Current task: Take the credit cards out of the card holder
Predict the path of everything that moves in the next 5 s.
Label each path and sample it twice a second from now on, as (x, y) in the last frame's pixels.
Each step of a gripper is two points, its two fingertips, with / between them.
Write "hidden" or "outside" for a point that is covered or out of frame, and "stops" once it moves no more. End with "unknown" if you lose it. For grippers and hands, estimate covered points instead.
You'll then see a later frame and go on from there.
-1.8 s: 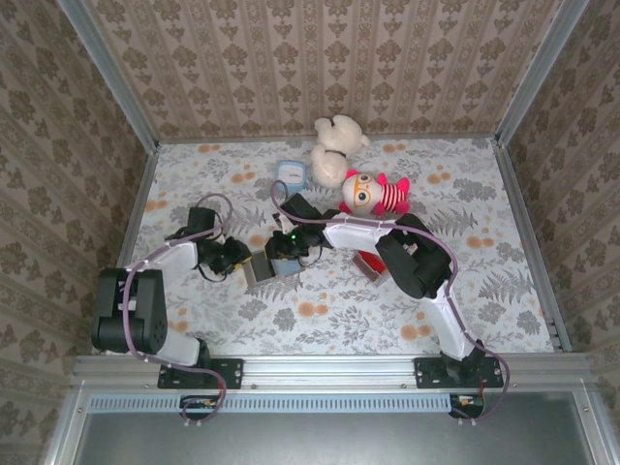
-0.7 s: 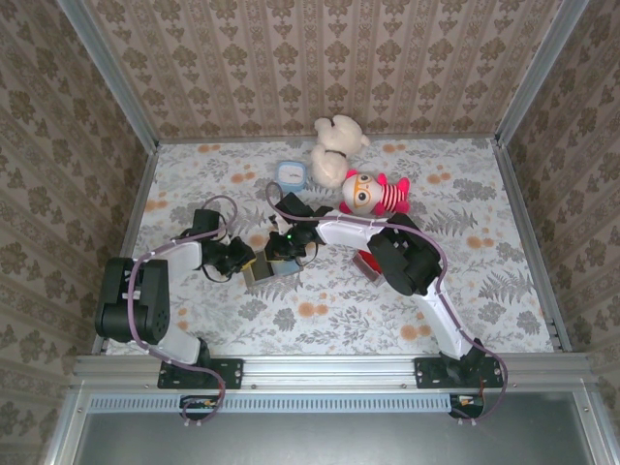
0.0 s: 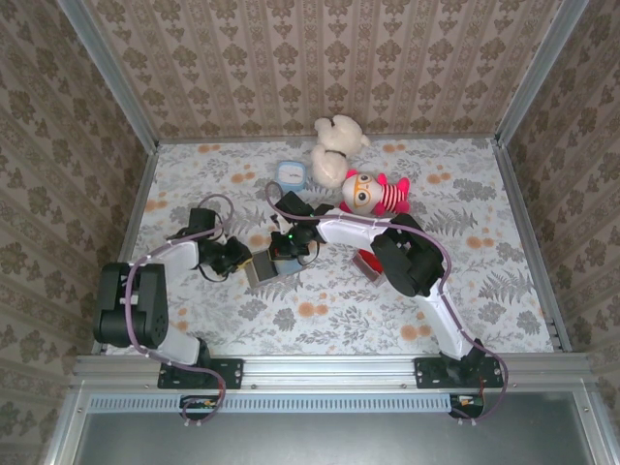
robot's left gripper: (247, 262)/(250, 259) (251, 262)/(251, 262) (249, 263)/(249, 263) (249, 263)/(249, 263) (249, 263)/(249, 263) (247, 266)/(247, 266) (255, 251)/(255, 251) (260, 260)/(260, 260) stops
robot's right gripper: (273, 259)/(274, 259) (276, 257)/(276, 257) (280, 255)/(281, 255) (275, 259)/(280, 259) (273, 261)/(274, 261) (281, 256)/(281, 256) (283, 255)/(283, 255) (282, 255)/(282, 255) (286, 253)/(287, 253) (279, 255)/(285, 255) (280, 255)/(285, 256)

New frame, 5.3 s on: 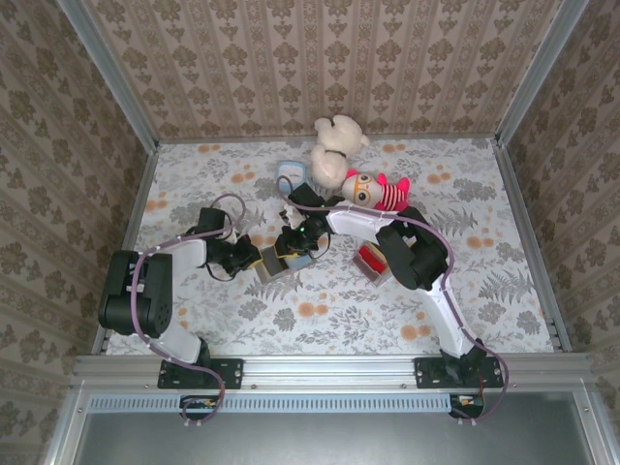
black credit card: (274, 261) (276, 258) (279, 255) (281, 253) (285, 237) (289, 222) (284, 210) (283, 203) (327, 204) (369, 208) (396, 233)
robot's left gripper: (260, 260)/(260, 260) (260, 260)/(260, 260) (260, 260)/(260, 260) (257, 261)/(259, 260) (251, 258)/(262, 248) (267, 224)/(274, 211) (279, 208)/(280, 206) (279, 200)/(279, 199) (264, 220)/(272, 207) (231, 243)/(248, 225) (219, 247)/(241, 227)
robot's right gripper: (278, 256)/(283, 257) (280, 254)/(286, 255) (281, 257)/(281, 257) (290, 247)/(291, 247) (301, 230)/(301, 231) (297, 217)/(298, 218) (292, 206)/(293, 206) (287, 203)/(289, 205) (303, 204)/(303, 204) (376, 210)/(376, 210) (399, 233)/(400, 233)

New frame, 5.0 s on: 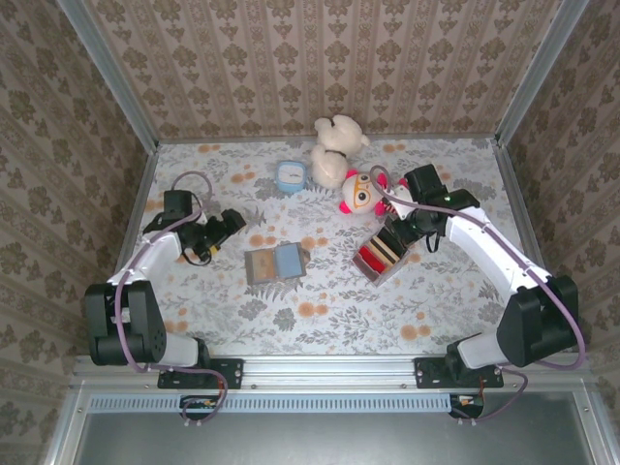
robot's left gripper: (219, 246)/(242, 226) (219, 248)/(241, 229) (219, 249)/(242, 229) (223, 250)/(245, 230) (240, 258)/(262, 240) (250, 263)/(269, 249) (251, 264)/(271, 249) (251, 264)/(270, 251) (254, 265)/(267, 256) (258, 263)/(270, 254) (263, 259)/(269, 254)
robot's right gripper: (399, 232)/(399, 231) (397, 237)/(398, 236) (393, 242)/(399, 237) (382, 228)/(395, 220) (316, 222)/(330, 221) (287, 248)/(300, 249) (289, 251)/(299, 252) (291, 255)/(300, 256) stops

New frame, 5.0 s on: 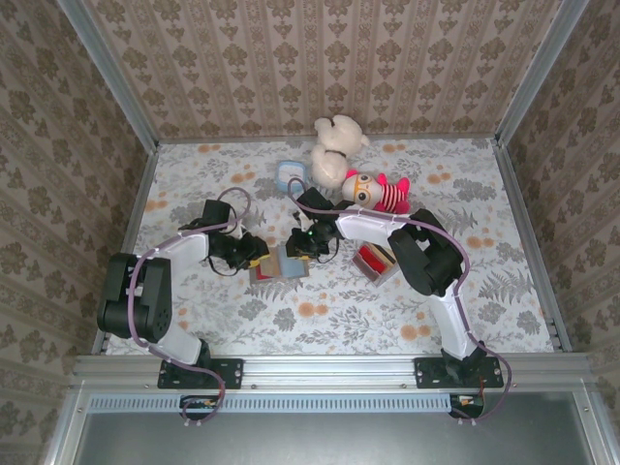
robot's left gripper: (263, 259)/(268, 255) (257, 258)/(258, 258) (267, 257)/(279, 251) (271, 251)/(284, 243) (256, 256)/(269, 246) (259, 260)/(265, 255) (261, 261)/(266, 257) (262, 261)/(266, 258) (263, 260)/(266, 258) (265, 259)/(266, 258) (259, 259)/(259, 259)
robot's right gripper: (290, 257)/(297, 257) (298, 231)/(306, 232) (305, 228)/(314, 229) (305, 232)/(313, 233) (292, 241)/(300, 242) (284, 251)/(291, 251) (284, 255)/(289, 255) (283, 255)/(288, 255) stops

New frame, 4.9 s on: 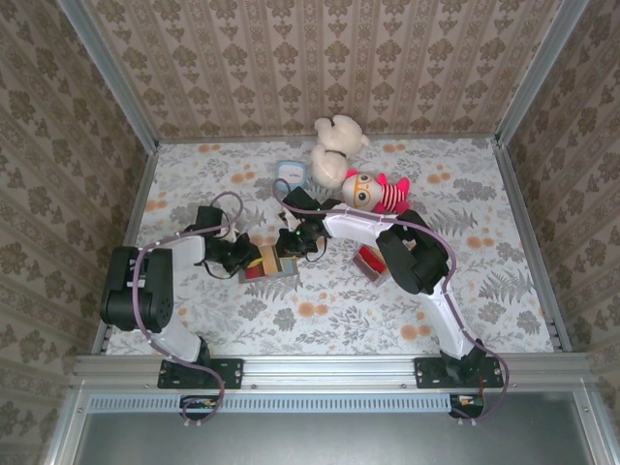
gold credit card: (271, 260) (264, 261) (263, 261) (263, 260) (258, 259) (246, 257) (252, 243) (261, 227) (272, 212) (310, 211) (349, 211)
robot's left gripper: (261, 259)/(261, 259) (253, 261)/(254, 261) (253, 262)/(253, 262) (253, 263)/(257, 259) (257, 258)/(258, 258) (240, 254)/(240, 254) (245, 228)/(245, 228) (259, 211)/(259, 211) (261, 213)/(261, 213) (241, 235)/(253, 223) (227, 244)/(247, 230)
robot's right gripper: (280, 257)/(284, 257) (281, 256)/(286, 256) (271, 252)/(277, 252) (271, 259)/(277, 259) (270, 262)/(275, 262) (274, 260)/(280, 260) (263, 230)/(279, 232) (266, 213)/(274, 219) (271, 215)/(272, 217) (297, 218)/(297, 218) (350, 212)/(350, 212)

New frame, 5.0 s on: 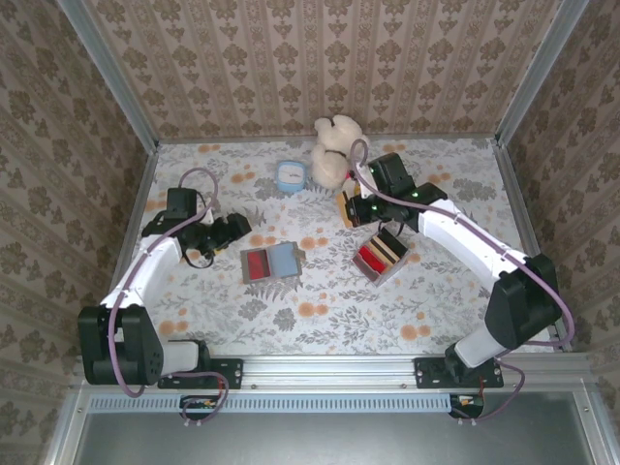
grey card holder: (271, 263) (271, 263) (271, 263) (271, 263) (271, 263) (271, 263) (271, 263) (271, 263) (271, 263) (275, 264) (300, 261)
gold credit card: (346, 209) (387, 242) (386, 247) (384, 250) (382, 251) (382, 252) (382, 252) (382, 252) hidden hidden (382, 252)
robot's left gripper: (227, 244)/(248, 231) (217, 244)/(244, 229) (215, 242)/(243, 228) (215, 243)/(242, 228) (216, 243)/(243, 228) (218, 244)/(245, 229) (222, 255)/(248, 239) (223, 255)/(248, 239) (220, 256)/(246, 240) (222, 260)/(247, 244) (254, 271)/(265, 262)
robot's right gripper: (348, 211)/(348, 211) (392, 241)/(393, 241) (384, 249)/(385, 249) (385, 249)/(385, 249) (382, 252)/(387, 248) (371, 236)/(381, 230) (318, 225)/(329, 223) (275, 247)/(287, 244) (268, 267)/(279, 263) (280, 268)/(292, 265) (297, 257)/(309, 255)

